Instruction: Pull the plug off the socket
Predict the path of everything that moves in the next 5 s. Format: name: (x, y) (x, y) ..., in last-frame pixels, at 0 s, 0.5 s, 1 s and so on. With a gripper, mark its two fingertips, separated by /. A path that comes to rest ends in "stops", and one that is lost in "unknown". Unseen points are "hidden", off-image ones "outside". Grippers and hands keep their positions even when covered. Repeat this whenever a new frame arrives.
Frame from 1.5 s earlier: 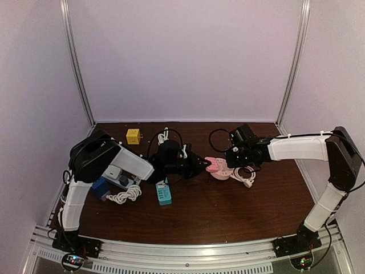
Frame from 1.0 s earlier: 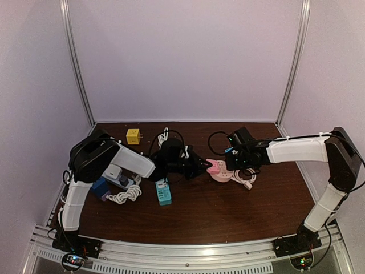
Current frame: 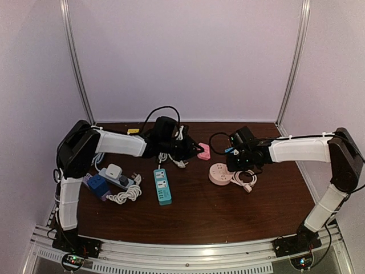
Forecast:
bright pink plug adapter: (204, 151) (191, 150) (178, 149) (176, 150) (179, 153) hidden hidden (180, 154) hidden hidden hidden
round pink socket: (221, 174) (220, 176) (220, 177) (219, 178) (218, 180) (217, 181) (213, 180) stops
robot's left gripper: (202, 152)/(203, 150) (182, 134)/(185, 134) (174, 145)/(176, 146) (173, 144)/(179, 146) (180, 148)/(187, 151) (196, 160)/(198, 159) (213, 170)/(213, 170) (210, 178)/(210, 178) stops
robot's right gripper: (228, 166)/(234, 165) (228, 166)/(234, 166) (228, 168)/(234, 168) (227, 169)/(233, 169) (226, 170)/(232, 170) (225, 173)/(231, 173) (221, 173)/(227, 172) (218, 170)/(223, 169) stops

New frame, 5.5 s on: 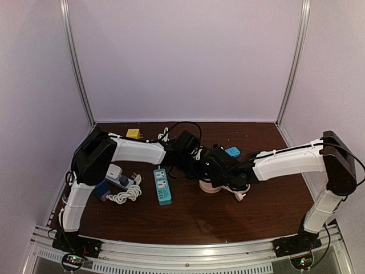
small peach charger plug: hidden hidden hidden (250, 156) (251, 161) (252, 165) (253, 166) (253, 166) (253, 166) hidden hidden
purple power strip: (96, 187) (96, 187) (96, 187) (96, 187) (96, 187) (96, 187) (96, 187) (96, 187) (96, 187) (97, 186) (123, 179)
dark blue cube adapter: (98, 185) (98, 185) (98, 185) (98, 185) (98, 185) (98, 185) (98, 185) (98, 185) (98, 185) (99, 184) (124, 178)
pale blue power strip: (117, 179) (117, 179) (117, 179) (117, 179) (117, 179) (117, 179) (117, 179) (117, 179) (117, 179) (117, 179) (138, 171)
white charger plug: (113, 171) (113, 171) (113, 171) (113, 171) (113, 171) (113, 171) (113, 171) (113, 171) (113, 171) (113, 171) (137, 163)
small black charger plug: (124, 180) (124, 180) (124, 180) (124, 180) (124, 180) (124, 180) (124, 180) (124, 180) (124, 180) (124, 180) (140, 174)
teal power strip: (163, 187) (163, 187) (163, 187) (163, 187) (163, 187) (163, 187) (163, 187) (163, 187) (163, 187) (163, 187) (177, 182)
robot's left gripper: (210, 178)/(210, 178) (210, 177)/(210, 177) (210, 176)/(210, 176) (211, 166)/(211, 166) (182, 145)/(184, 145) (161, 150)/(163, 149) (133, 148)/(140, 147) (96, 162)/(111, 157) (85, 183)/(104, 172) (92, 188)/(104, 180) (112, 180)/(125, 177)
robot's right gripper: (215, 174)/(222, 172) (210, 163)/(216, 162) (217, 153)/(223, 153) (251, 153)/(255, 155) (253, 157)/(256, 161) (253, 161)/(257, 165) (254, 161)/(263, 170) (243, 160)/(260, 165) (230, 161)/(250, 163) (227, 164)/(247, 165) (224, 165)/(244, 166)

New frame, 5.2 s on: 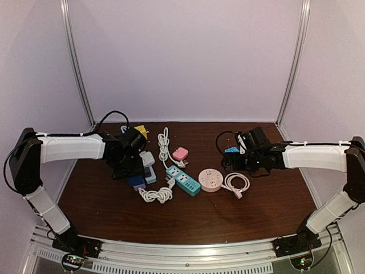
bright pink plug adapter: (180, 154) (191, 148) hidden hidden (195, 146) (195, 146) (195, 146) (195, 146) hidden hidden hidden
round pink socket: (210, 180) (216, 176) stops
purple power strip: (135, 176) (156, 174) (155, 180) (148, 187) (146, 187) (146, 185) (146, 181) (146, 176) (145, 168) (146, 168) (145, 164)
dark blue cube adapter: (135, 175) (152, 176) (148, 182) (140, 189) (139, 188) (139, 187) (139, 185) (138, 182) (136, 175) (137, 174) (136, 170)
pale blue power strip: (147, 167) (169, 163) (172, 162) stops
white charger plug: (147, 159) (169, 154) (172, 154) (172, 154) (172, 154) (172, 154) (172, 154) (172, 154) hidden hidden hidden
small black charger plug: (147, 172) (172, 166) hidden hidden hidden hidden hidden hidden hidden hidden hidden
teal power strip: (183, 180) (195, 178) stops
yellow cube adapter: (140, 133) (151, 129) stops
robot's left gripper: (129, 176)/(142, 173) (149, 175)/(162, 173) (141, 183)/(154, 183) (134, 186)/(148, 187) (132, 186)/(146, 187) (132, 184)/(146, 185) (133, 182)/(147, 182) (133, 180)/(147, 179) (130, 173)/(144, 172) (131, 172)/(144, 171) (130, 167)/(143, 167)
robot's right gripper: (221, 164)/(241, 164) (204, 165)/(225, 164) (183, 162)/(203, 162) (152, 170)/(167, 174) (148, 171)/(158, 176) (148, 176)/(158, 181) (148, 173)/(151, 176) (148, 170)/(152, 173) (147, 161)/(151, 164) (149, 160)/(152, 164) (148, 156)/(152, 159)

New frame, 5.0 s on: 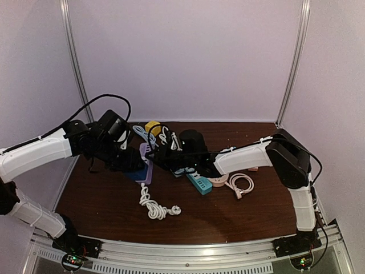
purple power strip: (145, 164) (145, 164) (146, 166) (146, 166) (154, 170) (150, 179) (140, 187) (140, 190) stops
dark blue cube adapter: (136, 170) (136, 170) (137, 172) (138, 173) (137, 175) (128, 172) (118, 167) (112, 165) (112, 163) (126, 158) (128, 160)
robot's left gripper: (130, 167)/(143, 167) (130, 167)/(144, 168) (131, 170)/(145, 170) (131, 170)/(145, 171) (130, 173)/(144, 173) (117, 168)/(130, 166) (108, 163)/(121, 161) (105, 165)/(118, 162) (106, 164)/(118, 160) (122, 159)/(130, 152) (125, 162)/(132, 155)
robot's right gripper: (148, 156)/(152, 159) (149, 156)/(152, 159) (150, 158)/(153, 161) (149, 158)/(153, 161) (163, 165)/(167, 168) (152, 170)/(156, 172) (138, 180)/(142, 182) (137, 185)/(148, 187) (139, 181)/(155, 182) (152, 161)/(171, 159) (164, 165)/(184, 162)

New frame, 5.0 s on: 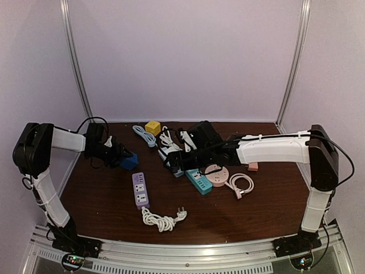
dark blue cube adapter: (128, 160) (127, 161) (123, 163) (118, 164) stops
pale blue power strip: (172, 162) (172, 162) (172, 162) (172, 162) (172, 162) (172, 162) (172, 162) (172, 163) (173, 166) (176, 171) (174, 171)
white charger plug: (172, 154) (172, 154) (172, 154) (172, 154) (172, 154) (172, 154) (172, 154) (172, 154) (173, 157) (176, 162) (175, 161)
small black charger plug: (176, 165) (176, 165) (176, 165) (176, 165) (176, 165) (176, 165) (176, 165) (176, 166) (179, 169) (183, 173) (181, 172)
robot's left gripper: (125, 162)/(132, 155) (122, 164)/(131, 156) (115, 165)/(127, 157) (110, 162)/(122, 155) (107, 158)/(118, 153) (111, 150)/(123, 145) (124, 153)/(136, 147) (126, 154)/(137, 147) (137, 163)/(148, 155) (153, 167)/(163, 157) (158, 165)/(164, 154)
robot's right gripper: (164, 165)/(184, 162) (166, 166)/(186, 162) (168, 166)/(188, 162) (169, 167)/(189, 163) (166, 163)/(184, 157) (176, 162)/(186, 158) (173, 162)/(182, 158) (173, 168)/(179, 165) (177, 174)/(182, 171) (179, 176)/(185, 174) (177, 176)/(183, 174)

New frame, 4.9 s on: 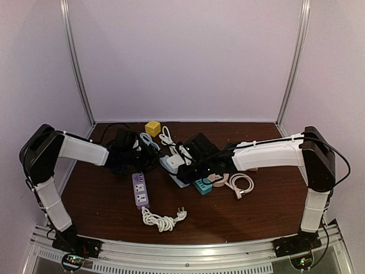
pale blue power strip: (175, 171) (172, 170) (171, 170) (171, 172) (171, 172) (172, 172) (173, 174) (175, 174) (175, 176) (171, 180) (167, 183)
white charger plug: (175, 162) (173, 159) (172, 160) (171, 161) (171, 161) (173, 162) (175, 163) (177, 163) (178, 166) (175, 172) (172, 176)
small black charger plug: (182, 173) (179, 171) (177, 171) (175, 172) (177, 173) (179, 173) (180, 175) (184, 175) (185, 176) (190, 171) (194, 164)
robot's left gripper: (157, 166)/(164, 155) (160, 161)/(163, 153) (160, 160)/(162, 155) (160, 161)/(162, 156) (160, 160)/(162, 156) (160, 159)/(163, 155) (160, 160)/(163, 156) (163, 160)/(166, 156) (164, 163)/(167, 159) (158, 170)/(162, 167) (158, 169)/(162, 166)
robot's right gripper: (178, 177)/(183, 175) (175, 173)/(181, 172) (174, 174)/(179, 172) (169, 173)/(178, 172) (173, 173)/(179, 172) (176, 173)/(182, 172) (177, 174)/(182, 173) (181, 174)/(186, 173) (181, 177)/(187, 176) (190, 162)/(195, 162) (212, 159)/(217, 160)

